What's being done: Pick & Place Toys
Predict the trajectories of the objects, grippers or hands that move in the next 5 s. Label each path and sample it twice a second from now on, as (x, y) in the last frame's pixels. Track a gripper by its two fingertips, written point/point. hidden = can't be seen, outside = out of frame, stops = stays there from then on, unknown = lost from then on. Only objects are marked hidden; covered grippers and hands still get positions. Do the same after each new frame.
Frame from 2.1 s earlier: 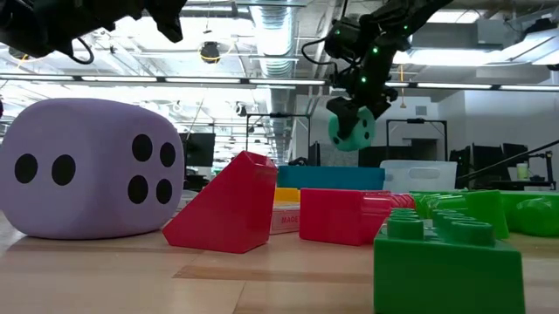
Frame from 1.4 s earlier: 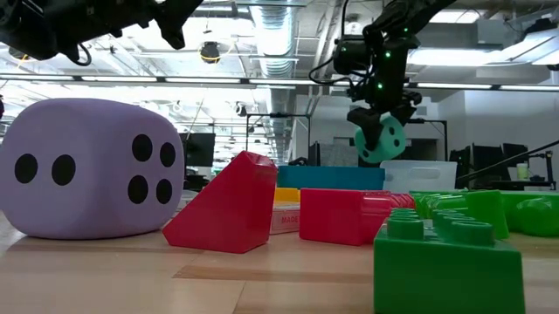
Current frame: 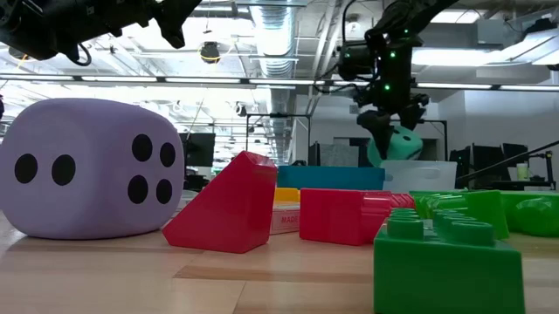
teal foam die: (395, 149) (393, 150) (388, 151) (386, 150) (387, 148) (385, 150) (384, 151) (381, 151) (376, 150) (379, 150) (385, 156)
translucent white bin: (418, 181) (418, 181) (408, 181) (402, 181) stops
blue bin: (329, 182) (329, 182) (317, 182) (309, 181) stops
robot's left gripper: outside outside outside outside outside (214, 20)/outside (259, 62)/(268, 49) (250, 74)/(259, 64) (229, 52)/(237, 39) stops
robot's right gripper: (383, 154)/(405, 141) (385, 152)/(397, 136) (366, 154)/(377, 145) (385, 149)/(390, 131) (377, 152)/(388, 137) (375, 152)/(388, 138) (376, 152)/(386, 139) (374, 152)/(384, 138) (369, 149)/(379, 136) (366, 150)/(376, 136) (375, 158)/(393, 146)

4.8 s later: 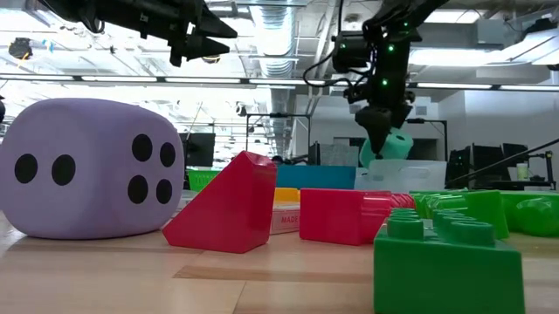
teal foam die: (386, 152) (383, 163) (380, 172) (370, 170) (354, 159) (358, 153) (358, 156) (360, 156) (387, 155) (401, 148) (379, 135)
translucent white bin: (402, 181) (402, 181) (397, 181) (386, 181) (376, 181) (374, 181) (374, 181) (374, 181) (386, 181) (394, 181) (394, 181)
blue bin: (309, 181) (309, 181) (307, 181) (301, 181) (293, 181) stops
green basket: (224, 184) (224, 184) (222, 184) (217, 184) (211, 184) stops
robot's right gripper: (375, 153)/(390, 140) (370, 164)/(388, 155) (368, 176)/(383, 168) (345, 165)/(365, 157) (337, 157)/(357, 148) (346, 153)/(367, 140) (346, 156)/(366, 143) (345, 158)/(366, 147) (368, 164)/(387, 147) (392, 158)/(407, 135) (365, 124)/(380, 95)

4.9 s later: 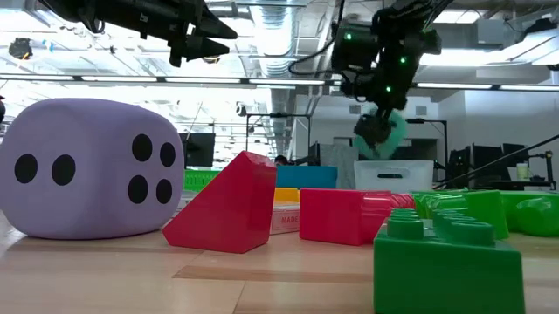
teal foam die: (380, 134) (374, 139) (379, 132) (384, 125) (391, 127) (381, 137) (353, 127) (347, 109) (362, 99) (369, 109) (369, 109)
robot's left gripper: (229, 50)/(237, 37) (229, 51)/(237, 37) (229, 50)/(237, 37) (230, 50)/(237, 36) (230, 50)/(237, 36) (230, 49)/(237, 35) (249, 58)/(257, 46) (289, 79)/(298, 71) (336, 97)/(344, 89) (352, 98)/(359, 88) (352, 99)/(359, 89)
robot's right gripper: (368, 140)/(381, 113) (363, 141)/(381, 120) (362, 99)/(393, 80) (356, 92)/(393, 88) (376, 119)/(415, 115) (360, 135)/(392, 119) (334, 124)/(361, 107) (330, 103)/(356, 95) (343, 95)/(370, 87) (352, 104)/(380, 95) (352, 104)/(380, 96)

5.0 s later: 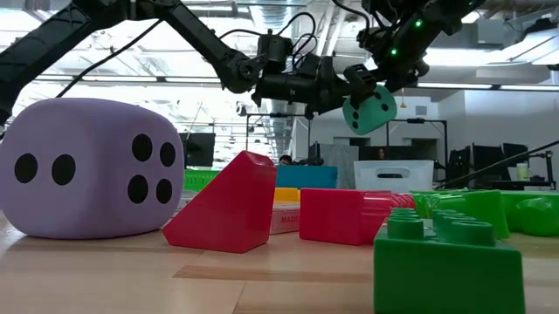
teal foam die: (369, 109) (374, 109) (383, 140) (392, 181) stops
robot's left gripper: (352, 99)/(359, 89) (354, 99)/(361, 88) (365, 101)/(368, 92) (329, 104)/(334, 97) (255, 27)/(253, 14) (183, 44)/(176, 23) (186, 55)/(179, 34) (186, 55)/(179, 34) (186, 57)/(180, 35) (186, 53)/(179, 31) (185, 49)/(179, 27)
robot's right gripper: (352, 104)/(380, 96) (352, 102)/(379, 90) (346, 107)/(363, 93) (357, 100)/(380, 82) (349, 88)/(374, 75) (352, 80)/(375, 72) (376, 125)/(379, 126) (383, 96)/(372, 117) (384, 75)/(370, 104) (377, 98)/(387, 144) (372, 172)/(370, 183)

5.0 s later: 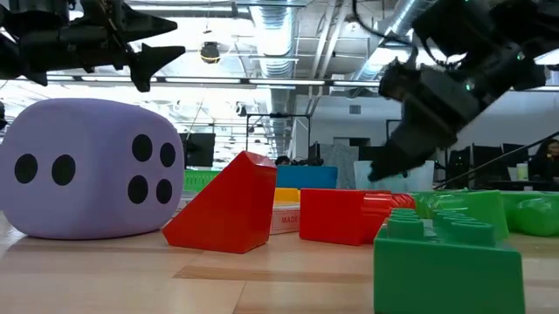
lime green block: hidden (368, 188) (368, 188) (365, 175) (345, 122) hidden hidden hidden hidden hidden hidden
robot's left gripper: (185, 49)/(179, 27) (186, 51)/(179, 29) (186, 52)/(179, 30) (186, 52)/(179, 30) (186, 56)/(180, 34) (188, 72)/(183, 48) (190, 73)/(187, 51) (172, 89)/(182, 79) (151, 85)/(161, 84) (151, 131)/(151, 131) (159, 155)/(159, 155)
robot's right gripper: (372, 172)/(370, 183) (367, 210)/(366, 210) (369, 213)/(368, 212) (364, 208)/(365, 207) (331, 123)/(336, 124) (294, 124)/(299, 125) (274, 153)/(284, 154) (267, 126)/(283, 129) (270, 100)/(286, 102) stops

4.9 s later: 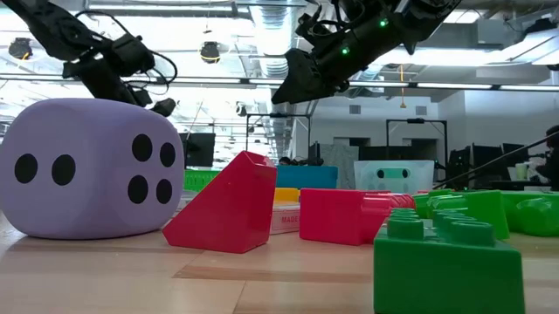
translucent white bin: (394, 181) (394, 181) (394, 181) (394, 181) (396, 181) (399, 181) (405, 181) stops
blue bin: (291, 181) (293, 181) (295, 181) (295, 181) (306, 181) (317, 181) (322, 181) stops
green basket: (210, 184) (212, 184) (213, 184) (213, 184) (222, 184) (231, 183) (237, 184) stops
black bin: hidden hidden (169, 168) (169, 168) (174, 166) (181, 165) (190, 168) stops
robot's left gripper: (156, 152)/(156, 152) (180, 147)/(180, 147) (200, 130)/(200, 130) (200, 118)/(200, 118) (179, 145)/(179, 145) (203, 153)/(203, 153) (203, 130)/(203, 130) (178, 80)/(178, 80) (175, 101)/(175, 101) (182, 68)/(182, 68) (190, 86)/(188, 83)
robot's right gripper: (273, 102)/(289, 102) (273, 102)/(289, 102) (273, 102)/(289, 102) (277, 110)/(293, 109) (278, 111)/(294, 111) (278, 111)/(294, 111) (278, 111)/(294, 111) (275, 107)/(293, 110) (276, 103)/(293, 109) (292, 89)/(307, 92) (276, 90)/(282, 97)

